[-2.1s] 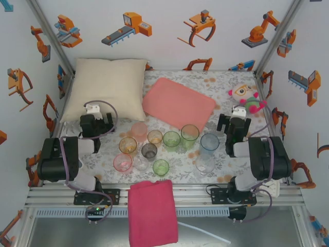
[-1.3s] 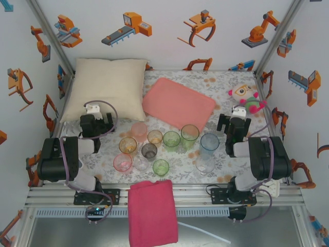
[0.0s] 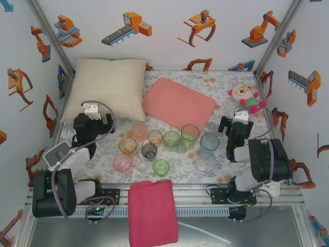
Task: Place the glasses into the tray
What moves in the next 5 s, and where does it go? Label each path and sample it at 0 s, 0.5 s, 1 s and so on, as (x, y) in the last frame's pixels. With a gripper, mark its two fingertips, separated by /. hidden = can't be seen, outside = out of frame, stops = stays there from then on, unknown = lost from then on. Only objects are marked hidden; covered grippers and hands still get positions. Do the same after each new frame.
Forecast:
tall blue glass: (209, 145) (209, 145) (209, 145) (209, 145) (209, 145) (209, 145) (209, 145) (209, 145) (210, 144) (214, 140) (212, 116)
robot's left gripper: (92, 115)/(110, 115) (92, 118)/(110, 121) (86, 107)/(106, 114) (81, 108)/(102, 115) (85, 105)/(105, 111) stops
robot's right gripper: (228, 118)/(246, 122) (235, 109)/(254, 115) (231, 106)/(248, 115) (231, 135)/(244, 141) (225, 141)/(237, 144) (218, 135)/(228, 137) (217, 134)/(225, 136) (220, 135)/(223, 135) (224, 135)/(224, 135) (228, 130)/(228, 130) (228, 105)/(228, 105)

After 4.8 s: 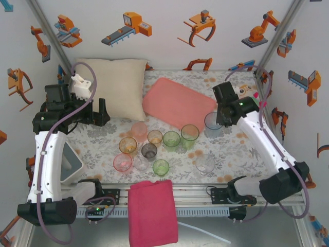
tall blue glass: (213, 124) (210, 104) (207, 96) (211, 97) stops
robot's left gripper: (88, 105)/(107, 110) (87, 104)/(107, 109) (88, 105)/(107, 110) (90, 106)/(109, 110) (90, 106)/(109, 110) (90, 106)/(109, 110) (89, 106)/(108, 110) (87, 110)/(107, 115) (87, 113)/(106, 119) (88, 113)/(107, 119) (90, 114)/(109, 121)
robot's right gripper: (227, 115)/(227, 115) (225, 91)/(225, 91) (218, 87)/(218, 87) (224, 89)/(224, 89) (223, 88)/(224, 89) (220, 88)/(227, 90) (221, 88)/(228, 90) (226, 85)/(234, 87) (205, 124)/(213, 123) (196, 127)/(204, 127) (198, 126)/(205, 126)

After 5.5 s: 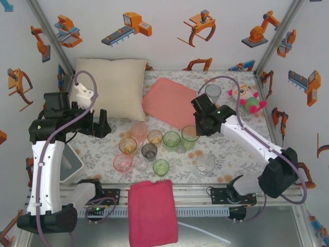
tall green glass: (190, 137) (191, 137) (192, 136) (196, 127) (202, 115) (204, 110) stops
robot's right gripper: (199, 126)/(204, 126) (201, 125)/(202, 125) (202, 125)/(202, 125) (207, 116)/(207, 116) (216, 103)/(216, 103) (215, 100)/(215, 100) (217, 100)/(217, 100) (217, 100)/(219, 100) (215, 100)/(220, 101) (220, 97)/(226, 98) (222, 131)/(229, 132)

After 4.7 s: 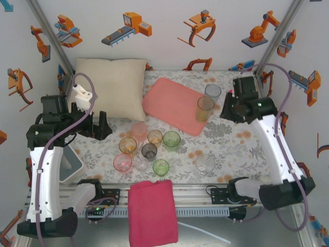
tall clear glass: (205, 165) (205, 165) (205, 165) (205, 165) (205, 165) (204, 163) (203, 161) (202, 159) (201, 152) (199, 139) (197, 127)
robot's right gripper: (226, 108)/(232, 110) (219, 140)/(227, 142) (215, 150)/(223, 152) (215, 153)/(221, 154) (216, 152)/(220, 152) (216, 151)/(219, 151) (216, 150)/(216, 150) (216, 149)/(216, 149) (215, 141)/(215, 141) (210, 126)/(210, 126) (210, 116)/(210, 116)

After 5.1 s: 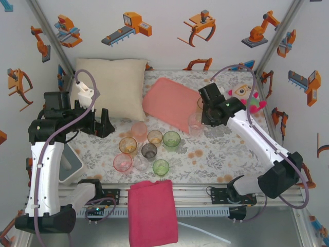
robot's left gripper: (94, 113)/(112, 120) (94, 113)/(112, 120) (94, 113)/(112, 120) (94, 114)/(112, 121) (94, 115)/(112, 121) (94, 115)/(112, 122) (94, 115)/(112, 122) (94, 115)/(112, 122) (113, 112)/(127, 121) (126, 113)/(140, 123) (129, 113)/(141, 121)
robot's right gripper: (210, 114)/(210, 114) (209, 112)/(209, 112) (209, 111)/(209, 111) (207, 111)/(207, 111) (207, 111)/(207, 111) (206, 111)/(207, 111) (204, 110)/(210, 111) (204, 107)/(210, 108) (213, 106)/(219, 107) (221, 123)/(227, 124) (222, 127)/(228, 129)

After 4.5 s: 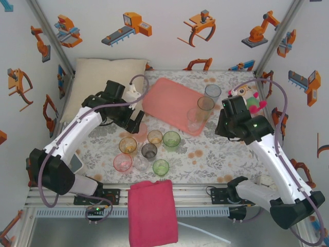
frosted pink glass: (139, 132) (139, 132) (139, 132) (139, 132) (139, 131) (139, 131) (141, 123) (144, 110) (157, 103) (173, 97) (179, 96)
robot's left gripper: (126, 113)/(140, 123) (129, 113)/(141, 121) (132, 116)/(140, 121) (133, 117)/(139, 121) (134, 118)/(139, 122) (136, 119)/(138, 120) (136, 116)/(137, 117) (137, 100)/(139, 100) (155, 81)/(156, 82) (173, 80)/(174, 81) (179, 81)/(180, 81)
robot's right gripper: (221, 123)/(227, 124) (222, 127)/(228, 129) (222, 129)/(227, 131) (222, 129)/(227, 131) (222, 130)/(227, 132) (222, 130)/(228, 132) (223, 131)/(228, 132) (223, 131)/(228, 133) (225, 133)/(230, 135) (228, 136)/(233, 138) (223, 135)/(228, 137)

